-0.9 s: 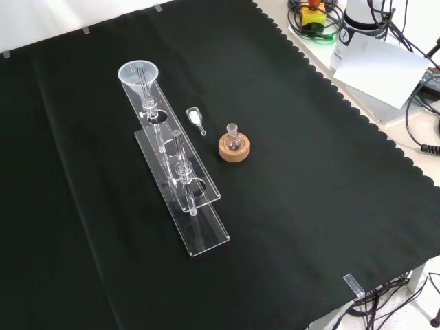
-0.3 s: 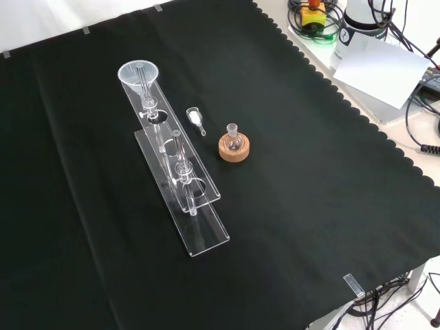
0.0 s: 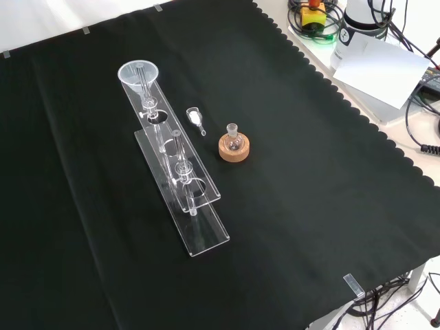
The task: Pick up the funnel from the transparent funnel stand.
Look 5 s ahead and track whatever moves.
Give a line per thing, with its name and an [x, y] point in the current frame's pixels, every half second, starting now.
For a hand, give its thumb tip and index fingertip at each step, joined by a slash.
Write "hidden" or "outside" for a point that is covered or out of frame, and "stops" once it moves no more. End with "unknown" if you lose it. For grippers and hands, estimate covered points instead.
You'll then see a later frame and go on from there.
five-fingered robot hand: outside outside outside outside [160, 21]/[115, 16] [164, 34]/[112, 25] [166, 51]/[110, 43] [169, 67]/[107, 61] [167, 74]/[103, 70] [165, 77]/[102, 74] [165, 80]/[102, 78]

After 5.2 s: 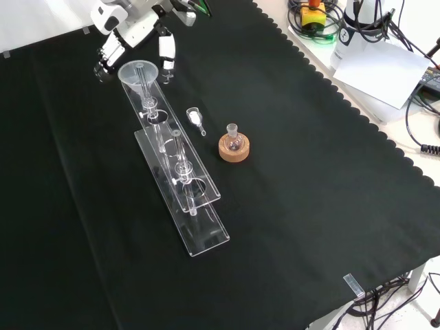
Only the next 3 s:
translucent plastic funnel: [139, 77] [139, 77] [138, 77] [138, 74] [141, 61] [148, 44] [154, 33]
five-fingered robot hand: [166, 82]/[102, 80] [165, 84]/[101, 83] [163, 86]/[102, 85] [164, 82]/[108, 84] [167, 71]/[112, 71] [173, 55]/[118, 51] [179, 45]/[124, 39]

